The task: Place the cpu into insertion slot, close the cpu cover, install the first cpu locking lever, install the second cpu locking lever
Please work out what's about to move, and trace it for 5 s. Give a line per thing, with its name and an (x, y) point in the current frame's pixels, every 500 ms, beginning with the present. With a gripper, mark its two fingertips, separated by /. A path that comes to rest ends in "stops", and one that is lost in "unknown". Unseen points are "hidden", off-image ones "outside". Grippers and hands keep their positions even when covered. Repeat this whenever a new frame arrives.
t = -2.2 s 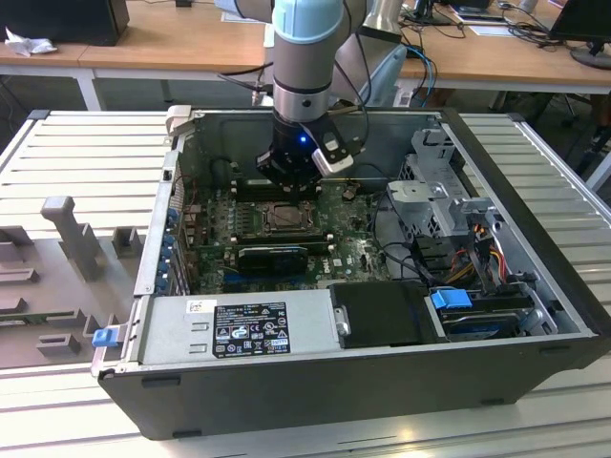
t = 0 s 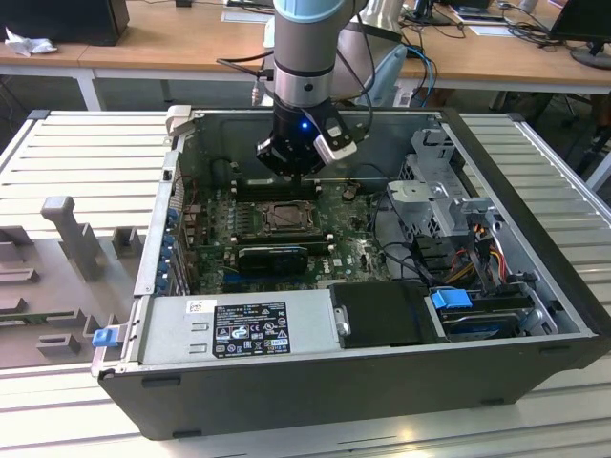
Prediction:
gripper: (295, 191)/(295, 191) (295, 191)/(295, 191) (295, 193)/(295, 193) (296, 196)/(295, 196) (297, 195)/(296, 195) (298, 204)/(298, 204) (297, 215)/(297, 215) (298, 220)/(297, 220) (288, 223)/(288, 223) (282, 228)/(281, 228) (276, 230)/(275, 230)

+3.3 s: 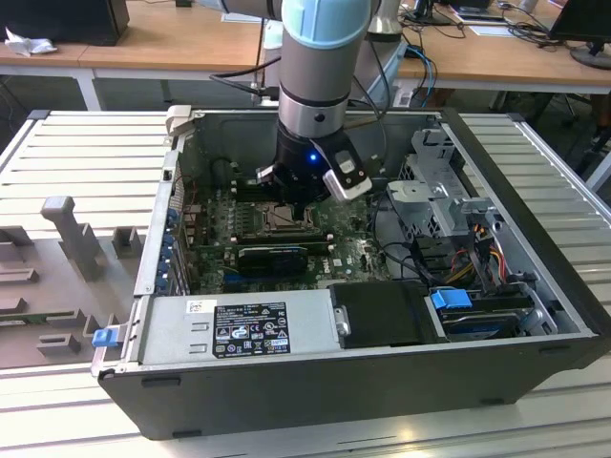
metal cpu locking lever: (284, 219) (284, 222) (284, 224) (284, 226) stops
gripper: (298, 218)/(297, 218) (294, 222)/(294, 222) (283, 225)/(282, 225) (279, 229)/(278, 229) (270, 231)/(270, 231) (262, 233)/(261, 233) (261, 232)/(261, 232) (261, 232)/(261, 232) (261, 232)/(261, 232) (261, 232)/(261, 232) (261, 226)/(261, 226)

